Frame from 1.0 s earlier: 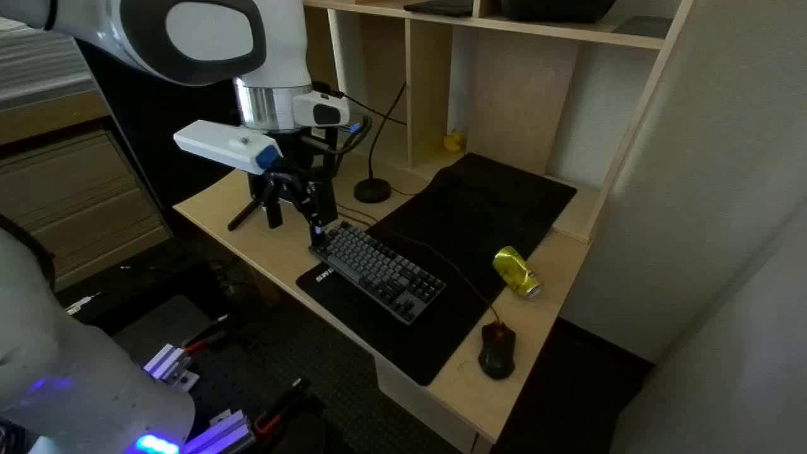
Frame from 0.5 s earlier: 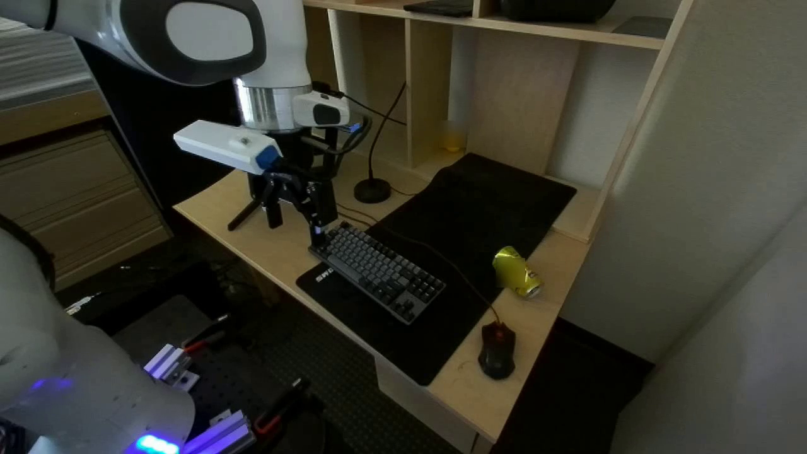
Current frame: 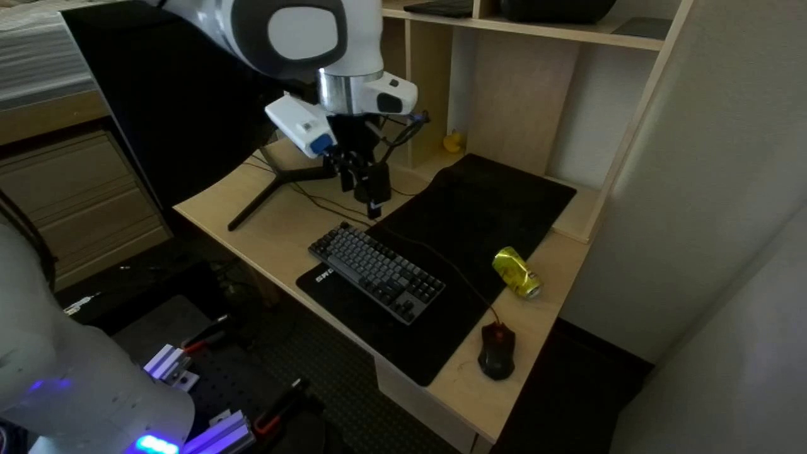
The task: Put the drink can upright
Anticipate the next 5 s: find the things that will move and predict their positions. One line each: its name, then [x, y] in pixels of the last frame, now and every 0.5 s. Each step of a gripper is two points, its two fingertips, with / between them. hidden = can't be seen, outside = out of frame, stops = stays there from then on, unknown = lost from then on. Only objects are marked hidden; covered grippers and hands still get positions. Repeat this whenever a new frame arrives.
gripper: [374, 216]/[348, 192] [405, 209]/[387, 182] [474, 237]/[466, 205] [482, 251]/[483, 219] [515, 292]/[529, 260] [509, 287]/[530, 260] [513, 289]/[541, 272] [513, 288]/[542, 272] [516, 287]/[544, 273] [514, 290]/[542, 276] [513, 291]/[532, 282]

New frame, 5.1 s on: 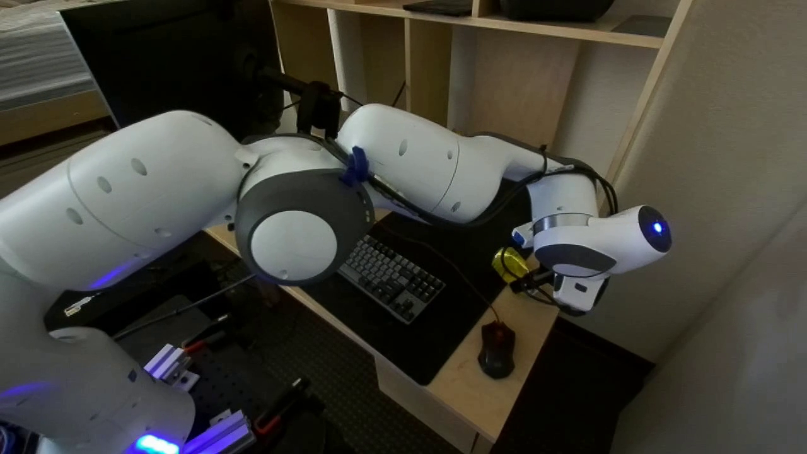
yellow drink can: [516, 272] [526, 265] [532, 250] [536, 233] [547, 234] [559, 236] [563, 239] [557, 242] [552, 242] stops
gripper: [513, 291]/[532, 282] [522, 291]/[540, 280] [536, 248]/[550, 233] [541, 245]/[552, 227] [549, 256]/[555, 237] [576, 243]/[576, 222] [577, 241]/[572, 222] [568, 245]/[559, 227] [564, 242]/[556, 223] [559, 241]/[549, 214] [541, 247]/[533, 223]

